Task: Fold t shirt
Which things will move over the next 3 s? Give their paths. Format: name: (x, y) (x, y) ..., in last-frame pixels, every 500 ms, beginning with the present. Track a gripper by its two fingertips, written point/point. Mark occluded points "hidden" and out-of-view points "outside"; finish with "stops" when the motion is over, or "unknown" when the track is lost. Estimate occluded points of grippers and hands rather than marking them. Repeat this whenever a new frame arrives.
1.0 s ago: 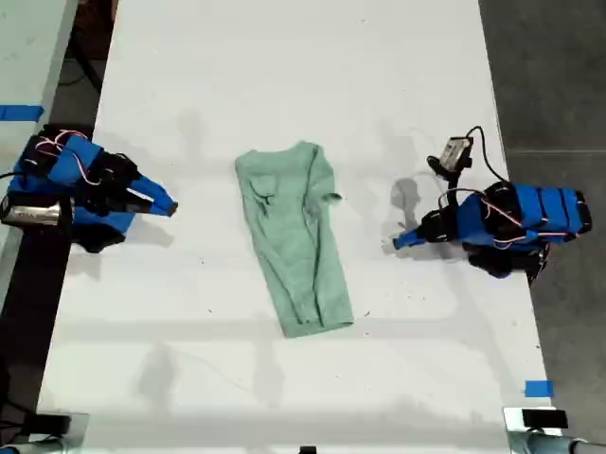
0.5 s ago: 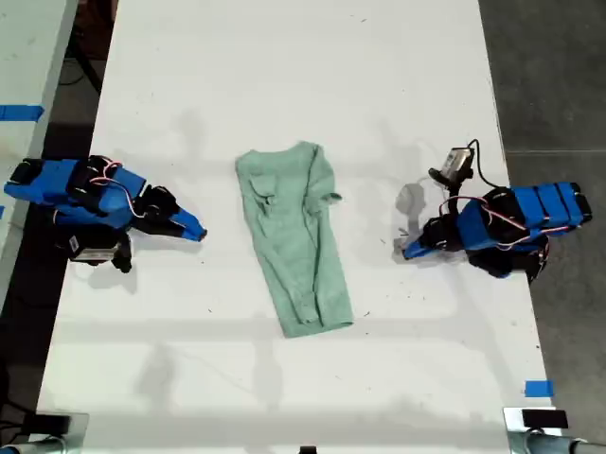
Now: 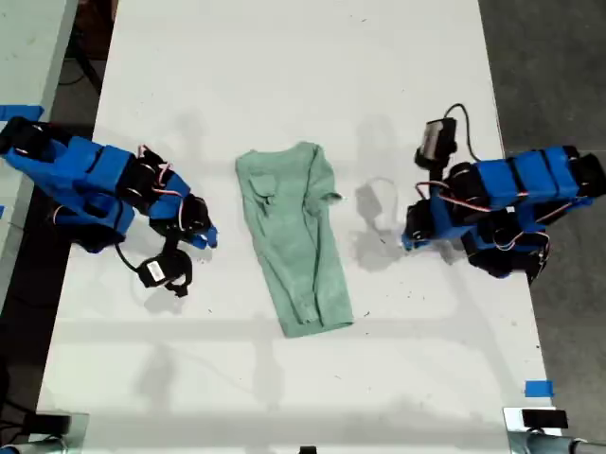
green t-shirt: (294, 236) (294, 236) (294, 236) (294, 236) (294, 236) (291, 222) (288, 201)
robot's left gripper: (207, 247)/(210, 247) (266, 302)/(290, 305) (269, 328)/(291, 329) (280, 326)/(289, 327) (286, 327)/(286, 327) (293, 303)/(293, 303) (274, 191)/(274, 191)
robot's right gripper: (416, 243)/(412, 243) (381, 283)/(352, 284) (357, 303)/(333, 304) (354, 306)/(332, 307) (349, 309)/(345, 309) (328, 279)/(326, 279) (305, 176)/(304, 176)

